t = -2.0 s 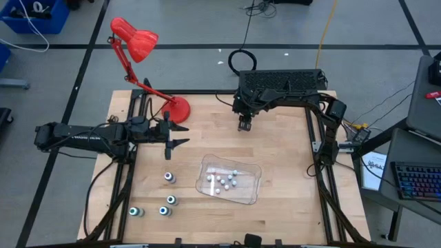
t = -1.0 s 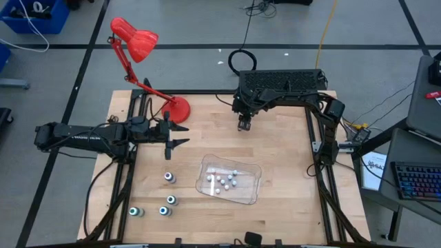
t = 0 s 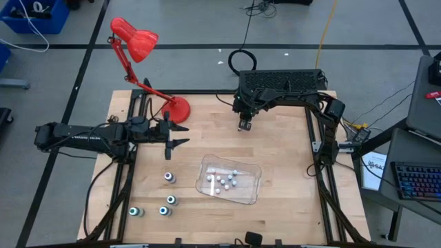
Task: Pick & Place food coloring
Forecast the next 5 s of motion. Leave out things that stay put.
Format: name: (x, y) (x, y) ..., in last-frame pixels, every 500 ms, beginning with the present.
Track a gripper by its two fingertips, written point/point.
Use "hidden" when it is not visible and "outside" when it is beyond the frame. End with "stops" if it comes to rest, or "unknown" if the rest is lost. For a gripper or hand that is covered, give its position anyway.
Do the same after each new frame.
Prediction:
robot's right gripper: (241, 116)/(241, 114) (241, 116)/(241, 115) (238, 126)/(238, 125) (241, 171)/(241, 169) (242, 180)/(242, 179) (237, 159)/(237, 159) (239, 123)/(241, 117) (239, 129)/(240, 122) stops

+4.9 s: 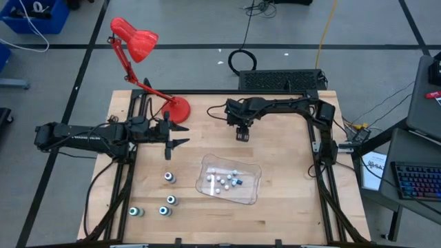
robot's right gripper: (240, 130)/(241, 124) (239, 129)/(240, 124) (239, 128)/(240, 125) (240, 131)/(240, 129) (239, 163)/(238, 161) (242, 177)/(241, 174) (244, 176)/(244, 174) (243, 177)/(243, 175) (243, 181)/(243, 172) (249, 172)/(250, 163) (273, 133)/(277, 126)

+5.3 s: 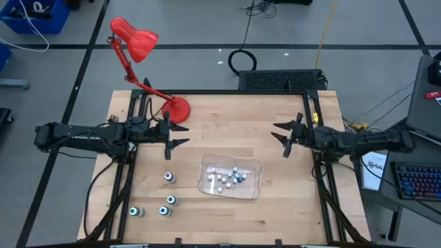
robot's left gripper: (191, 129)/(191, 138) (191, 129)/(191, 138) (191, 129)/(191, 138) (191, 129)/(191, 138) (190, 123)/(191, 132) (196, 134)/(196, 143) (180, 149)/(184, 157) (160, 162)/(167, 168) (159, 167)/(169, 173) (160, 172)/(171, 178) (162, 174)/(172, 182)
robot's right gripper: (271, 130)/(274, 123) (277, 124)/(280, 117) (280, 125)/(283, 119) stops

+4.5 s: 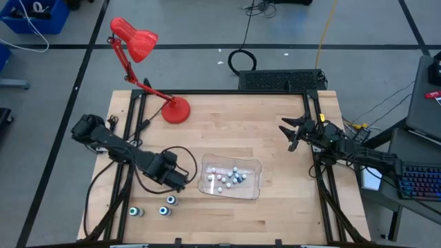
robot's left gripper: (160, 172)/(171, 178) (162, 174)/(172, 182) (164, 173)/(174, 181) (164, 172)/(172, 179) (164, 173)/(169, 176) (170, 172)/(174, 176) (187, 155)/(191, 160) (220, 156)/(221, 162) (220, 158)/(221, 163) (220, 161)/(222, 167) (221, 163)/(222, 169)

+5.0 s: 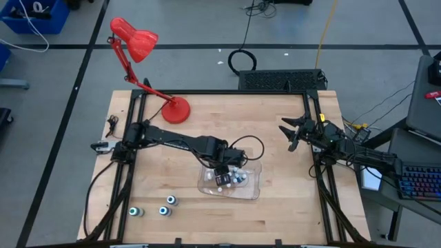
robot's left gripper: (221, 163)/(222, 169) (223, 163)/(225, 174) (212, 155)/(219, 169) (178, 180)/(191, 187) (165, 195)/(178, 200) (167, 196)/(179, 202) (166, 196)/(178, 202) (166, 196)/(178, 203) (166, 196)/(177, 203) (168, 198)/(174, 202) (172, 198)/(177, 202)

